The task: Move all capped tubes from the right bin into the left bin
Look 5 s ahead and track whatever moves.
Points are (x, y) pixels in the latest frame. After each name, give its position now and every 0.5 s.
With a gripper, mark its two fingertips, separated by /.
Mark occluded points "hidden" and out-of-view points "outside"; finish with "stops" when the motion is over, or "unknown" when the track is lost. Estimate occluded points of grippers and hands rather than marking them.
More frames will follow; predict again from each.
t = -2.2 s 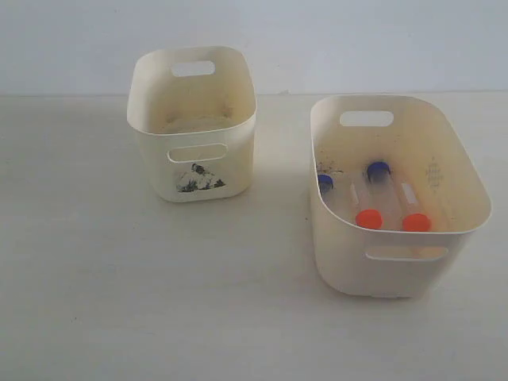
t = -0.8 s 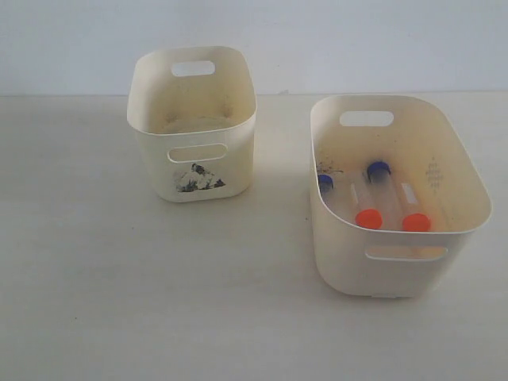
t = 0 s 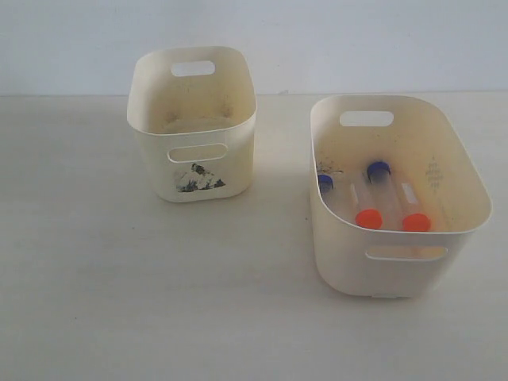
robot's right gripper: outside outside outside outside outside outside (366, 124)/(366, 124) (386, 185)/(386, 185) (368, 192)/(368, 192) (364, 197)/(365, 197) (354, 195)/(385, 195)

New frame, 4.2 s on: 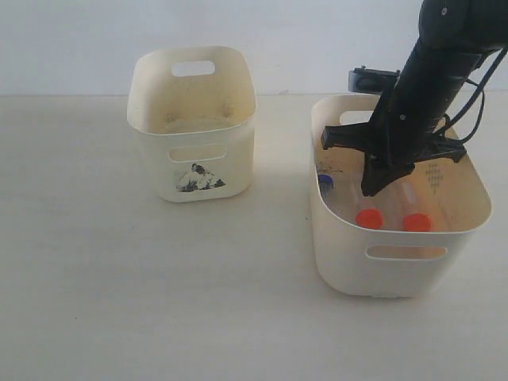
orange-capped clear tube: (364, 202) (364, 202) (364, 202) (364, 202) (374, 187) (313, 46) (237, 53) (184, 97) (182, 118) (192, 121) (192, 121)
robot's right gripper: (365, 189)/(365, 189) (357, 195)/(381, 196) (355, 194)/(386, 195) (352, 210)/(382, 209) (356, 216)/(383, 216) (313, 53)/(341, 58) (165, 7)/(194, 10) (199, 16)/(200, 16) (390, 53)/(391, 53) (374, 165)/(374, 165) (375, 185)/(375, 185)

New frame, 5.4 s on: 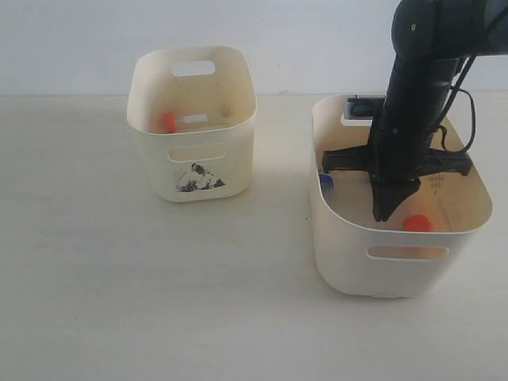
blue-capped clear tube: (385, 194) (385, 194) (376, 194) (368, 195) (368, 195) (377, 194) (384, 194) (382, 195) (386, 181) (327, 96) hidden
robot's right gripper: (380, 216)/(381, 216) (364, 201)/(365, 201) (335, 212)/(371, 216) (328, 207)/(363, 212) (351, 189)/(387, 186) (350, 203)/(385, 200) (363, 203)/(409, 194) (356, 215)/(397, 212) (371, 222)/(396, 220) (367, 139)/(394, 138) (187, 43)/(210, 52)

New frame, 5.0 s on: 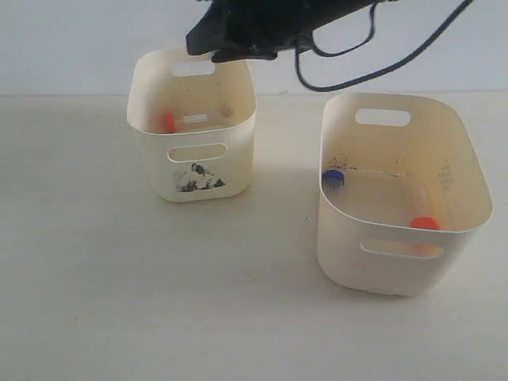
blue-capped clear tube: hidden (179, 133) (192, 146) (198, 152) stops
blue-capped clear tube: (334, 202) (334, 202) (334, 202) (334, 202) (334, 202) (334, 202) (334, 202) (334, 202) (331, 202) (330, 202) (334, 182)
plain cream plastic bin: (402, 194) (402, 194) (402, 194) (402, 194) (402, 194) (402, 194) (401, 193) (401, 193) (396, 193) (387, 191) (389, 196)
robot's right gripper: (187, 43)/(210, 52) (192, 51)/(194, 51) (318, 41)/(318, 41) (352, 136)/(352, 137) (356, 158)/(357, 158) (352, 192)/(352, 192) (334, 184)/(345, 188) (323, 177)/(361, 194) (323, 188)/(359, 201) (324, 201)/(342, 209) (327, 183)/(346, 191)

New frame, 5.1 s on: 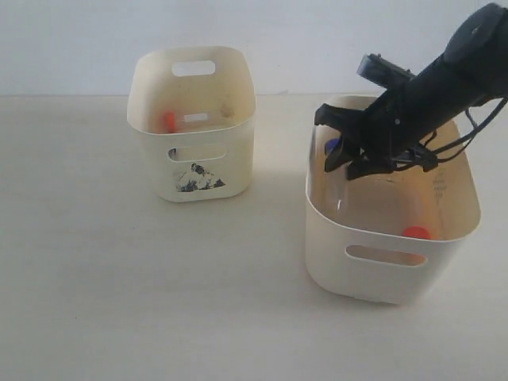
blue-capped clear tube: (336, 175) (317, 90) (226, 34) (212, 83) (197, 132) (193, 143) stops
robot's right gripper: (327, 167)/(347, 174) (309, 80)/(329, 90) (219, 7)/(241, 17) (209, 19)/(209, 19) (372, 39)/(372, 39) (370, 123)/(371, 123) (394, 187)/(394, 187) (390, 215)/(390, 215) (373, 227)/(405, 223) (363, 226)/(424, 219) (368, 224)/(429, 215)

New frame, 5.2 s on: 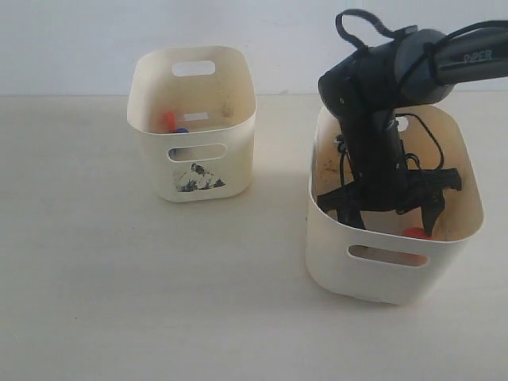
blue-capped clear tube: (191, 144) (191, 144) (191, 144) (191, 144) (191, 144) (191, 144) (191, 144) (205, 138) (213, 135) stops
orange-capped clear tube: (414, 215) (387, 212) (386, 212) (382, 206) (367, 160) (333, 47) (211, 21) (207, 96) (204, 141) stops
plain cream plastic bin: (392, 198) (391, 198) (391, 198) (388, 198) (375, 198) stops
robot's right gripper: (370, 240)/(429, 231) (377, 250)/(408, 246) (378, 251)/(409, 244) (380, 252)/(410, 243) (352, 187)/(383, 180) (294, 54)/(327, 53) (178, 20)/(211, 36) outside outside outside outside

